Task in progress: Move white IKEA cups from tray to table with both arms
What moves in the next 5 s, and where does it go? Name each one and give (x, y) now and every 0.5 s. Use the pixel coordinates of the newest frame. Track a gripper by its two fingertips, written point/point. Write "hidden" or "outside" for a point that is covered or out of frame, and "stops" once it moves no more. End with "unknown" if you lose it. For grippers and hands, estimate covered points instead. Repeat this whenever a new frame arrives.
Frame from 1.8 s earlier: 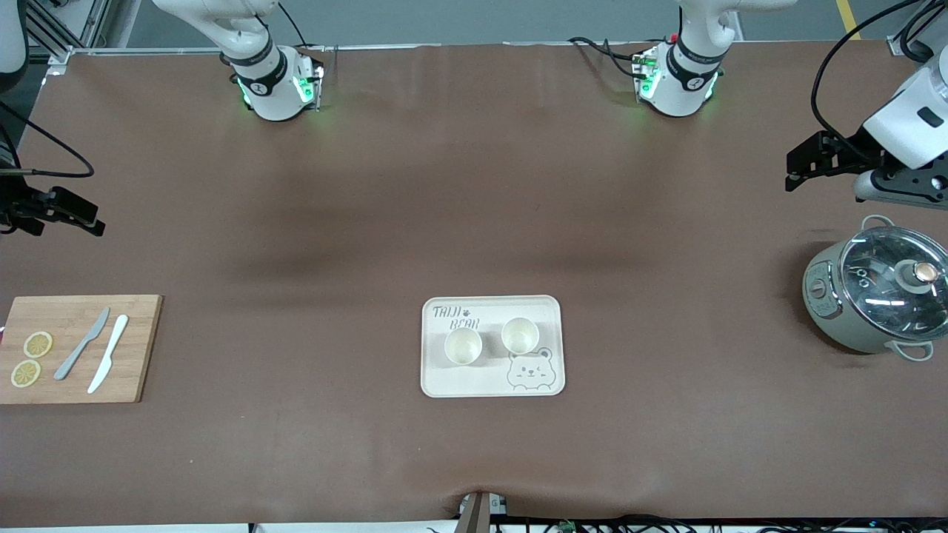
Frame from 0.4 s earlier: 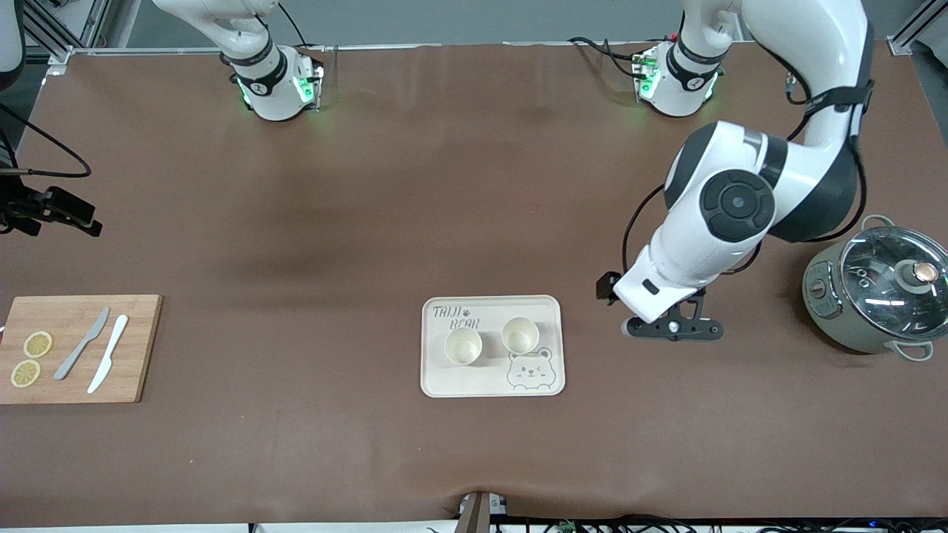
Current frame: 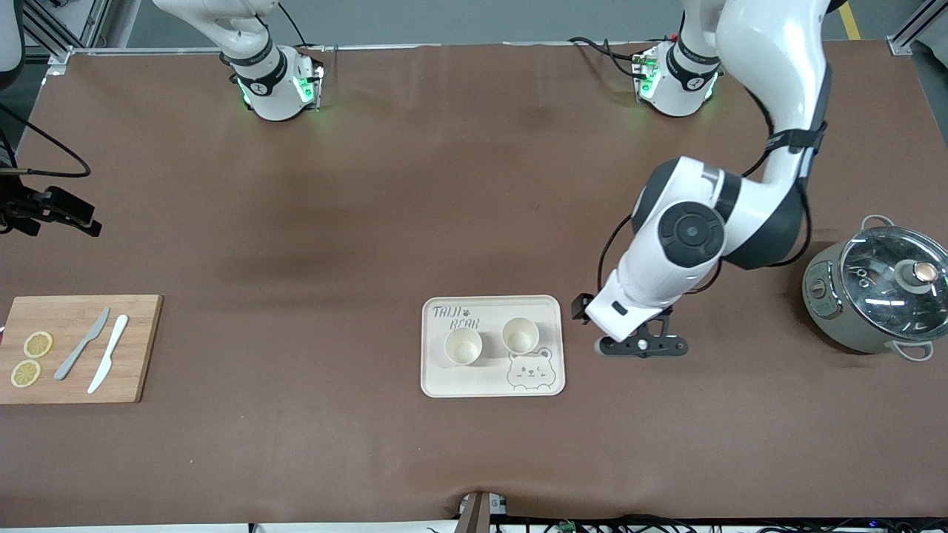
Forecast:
white cup: (520, 336) (520, 336) (520, 336) (520, 336) (520, 336) (520, 336) (520, 336) (523, 333) (552, 329) (597, 324) (650, 312)
robot's left gripper: (584, 321)/(633, 321) (542, 340)/(586, 337) (538, 342)/(581, 338) (532, 335)/(573, 331) (531, 335)/(571, 331) (529, 335)/(569, 330) (527, 339)/(560, 333) (540, 338)/(543, 337) (543, 340)/(545, 340) (601, 327)/(603, 326) (676, 317)/(678, 317)
robot's right gripper: (40, 231)/(97, 232) (40, 231)/(97, 232) (41, 231)/(97, 232) (40, 232)/(97, 233) (79, 244)/(135, 244) (202, 268)/(251, 279) (316, 310)/(361, 324) (395, 316)/(437, 326) (398, 327)/(440, 337) (406, 335)/(446, 344) (418, 332)/(457, 340)

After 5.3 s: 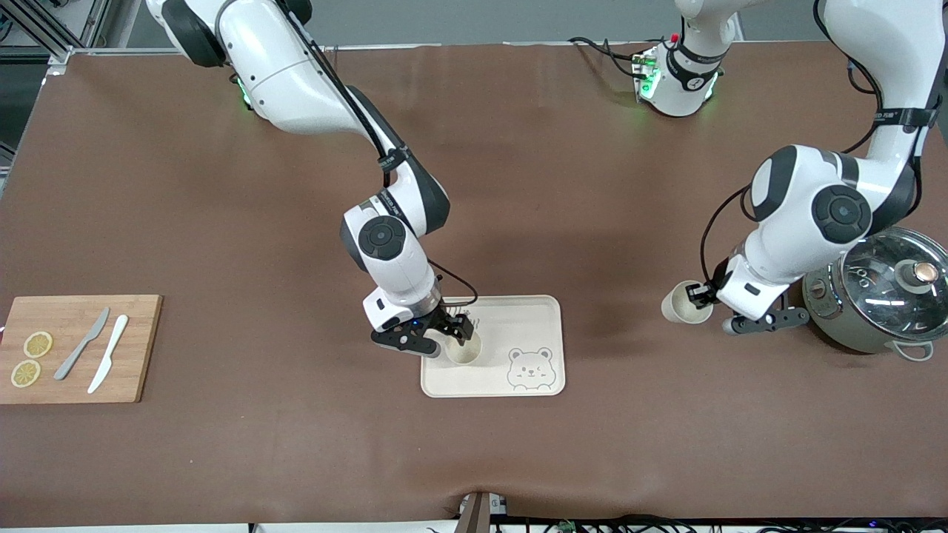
white cup: (684, 302) (678, 287) (691, 272) (696, 266) stops
white cup: (464, 346) (464, 346) (464, 346) (464, 345) (464, 342) (454, 339) (380, 326) (244, 281) (170, 284) (211, 306) (233, 322)
robot's left gripper: (698, 305)/(700, 305) (689, 291)/(691, 291) (708, 274)/(710, 274) (714, 269)/(716, 269) (719, 267)/(721, 267) (713, 266)/(714, 266) (707, 269)/(708, 269) (699, 270)/(720, 270) (703, 260)/(742, 260) (710, 240)/(754, 239) (730, 251)/(778, 251)
robot's right gripper: (422, 333)/(461, 341) (423, 336)/(462, 343) (430, 338)/(468, 344) (432, 337)/(469, 343) (449, 341)/(458, 342) (450, 345)/(451, 345) (374, 330)/(376, 330) (227, 281)/(229, 281) (145, 286)/(147, 286) (198, 311)/(199, 311) (220, 328)/(221, 327)

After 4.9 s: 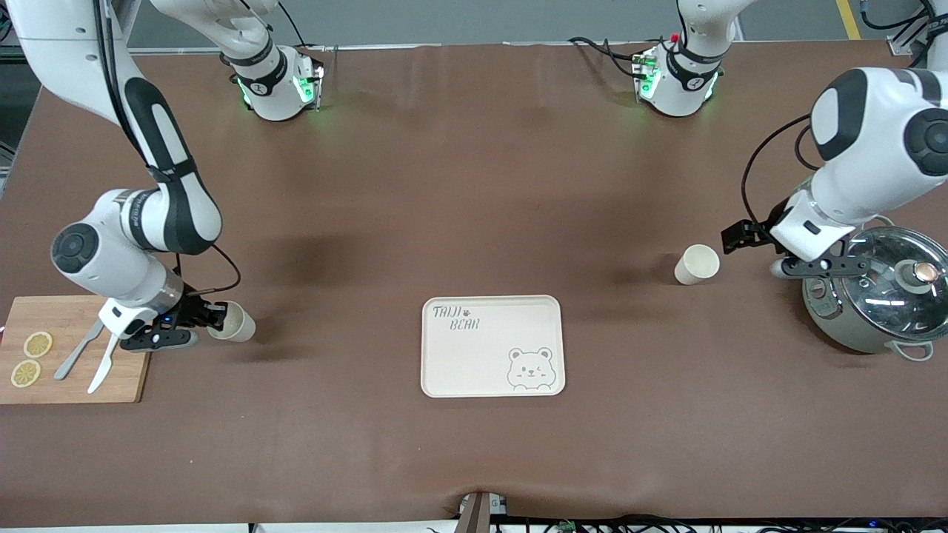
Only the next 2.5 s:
robot's left gripper: (727, 250)/(775, 249) (769, 265)/(821, 261) (796, 233)/(855, 230) (819, 197)/(886, 200) (811, 189)/(878, 193) (807, 181)/(877, 188)
robot's right gripper: (218, 326)/(219, 326) (231, 334)/(233, 333) (221, 336)/(241, 334) (187, 336)/(228, 331) (104, 287)/(153, 282) (47, 234)/(106, 233)

